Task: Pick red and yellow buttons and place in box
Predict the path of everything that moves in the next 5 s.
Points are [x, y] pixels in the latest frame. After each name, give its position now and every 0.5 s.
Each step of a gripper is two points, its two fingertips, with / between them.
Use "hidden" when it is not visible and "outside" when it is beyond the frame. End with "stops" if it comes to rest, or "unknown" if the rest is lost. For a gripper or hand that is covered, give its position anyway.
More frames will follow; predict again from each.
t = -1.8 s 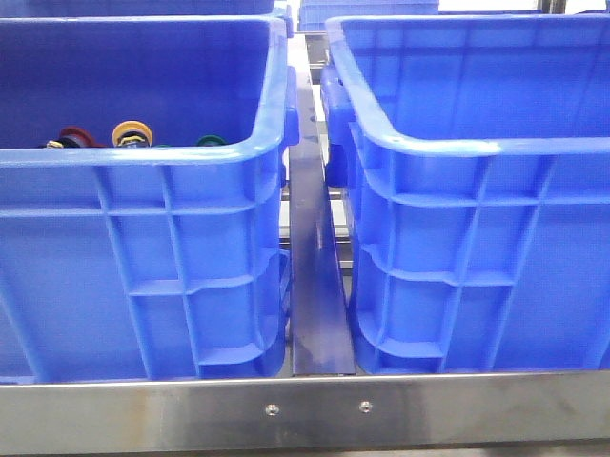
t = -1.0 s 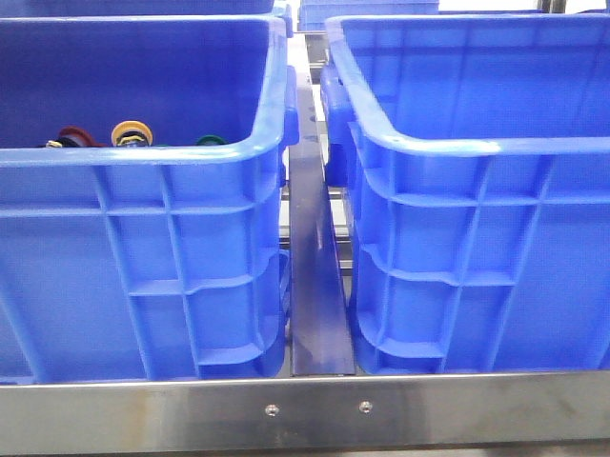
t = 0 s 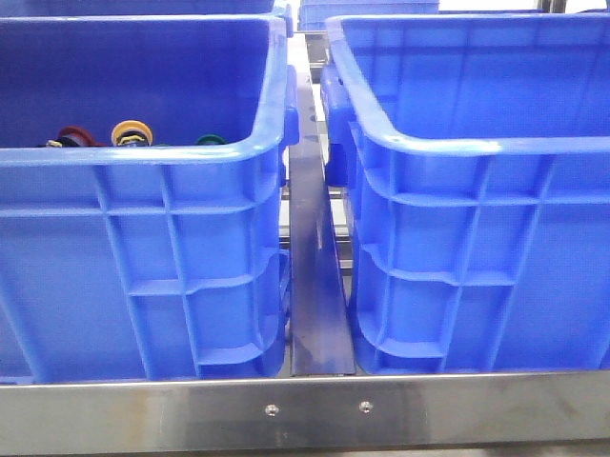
red mushroom push button: [69, 146] [69, 146] [69, 146] [53, 99] [65, 51] [218, 11] [331, 32] [332, 34] stops
left gripper: outside [0, 138]/[50, 126] [19, 171]/[74, 164] [21, 137]/[60, 125] [48, 97]/[74, 80] [199, 51]/[227, 27] [306, 80]/[340, 43] [307, 82]/[341, 45] stops

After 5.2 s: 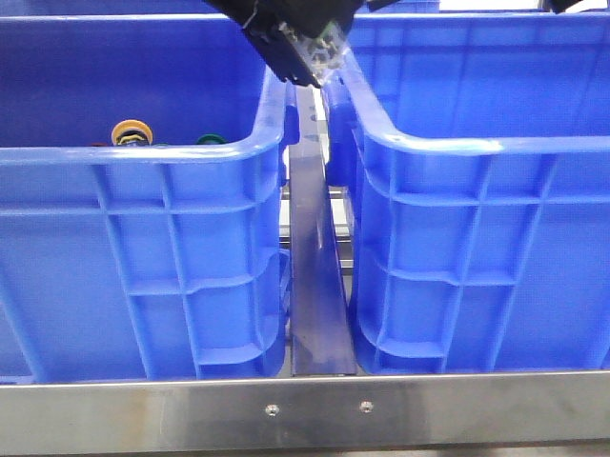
red mushroom push button: [331, 37] hidden [490, 72] [493, 108] [487, 137] stops
left gripper: [305, 87]/[340, 48] [261, 57]/[345, 44] [244, 46]/[347, 43] [245, 44]/[349, 41] [248, 40]/[353, 35] [239, 32]/[344, 26] [173, 19]/[274, 22] [108, 5]/[204, 18] [51, 63]/[148, 46] [55, 140]/[146, 127] [87, 171]/[175, 166]
right gripper: [362, 10]/[358, 0] outside [475, 40]/[505, 38] [475, 86]/[508, 82] [461, 129]/[501, 123] [451, 135]/[515, 126] outside outside outside outside outside

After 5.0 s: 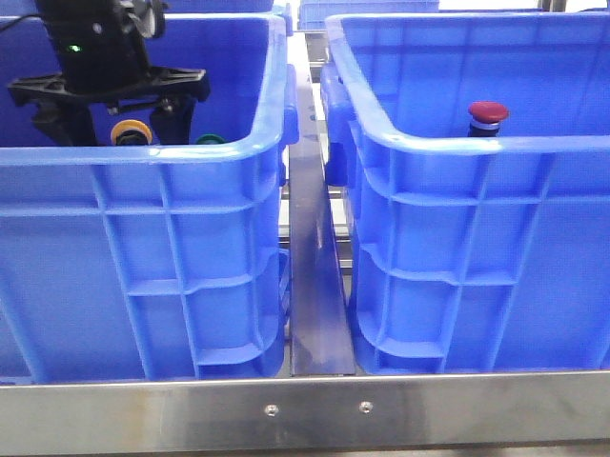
yellow mushroom push button: [132, 142] [150, 141] [138, 106] [164, 46] [264, 28] [312, 25] [312, 26] [314, 23] [420, 44] [528, 64] [592, 103]
left gripper: [88, 171]/[175, 167] [118, 169]/[153, 167] [114, 145]/[143, 140] [121, 86]/[155, 87] [224, 77]/[260, 60] [276, 79]/[313, 52] [276, 80]/[313, 53] [278, 76]/[314, 50] [264, 73]/[310, 55] [249, 70]/[307, 60] [240, 69]/[305, 64]
right gripper: outside outside outside outside outside outside outside [334, 2]/[335, 0] [427, 14]/[440, 13] [522, 27]/[545, 26] [572, 66]/[608, 65]

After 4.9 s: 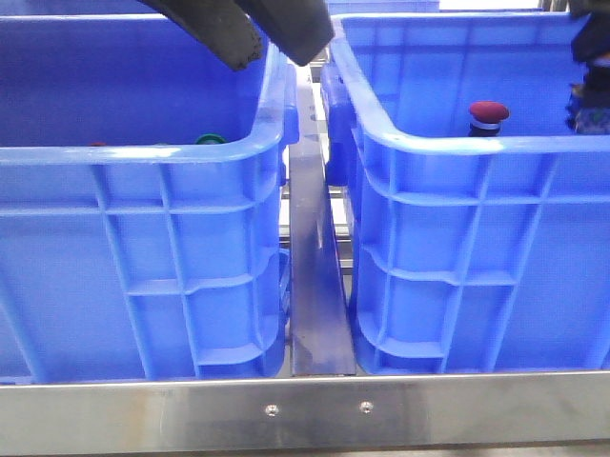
yellow mushroom push button: [595, 98] [580, 123] hidden hidden hidden hidden hidden hidden hidden hidden hidden
left gripper: [240, 69]/[305, 64] [242, 69]/[307, 63] [242, 70]/[308, 63] [241, 63]/[306, 55] [97, 60]/[134, 58] outside outside outside outside outside outside
right gripper: [576, 59]/[608, 59] [558, 96]/[598, 93] [548, 117]/[601, 112] outside outside outside outside outside outside outside outside

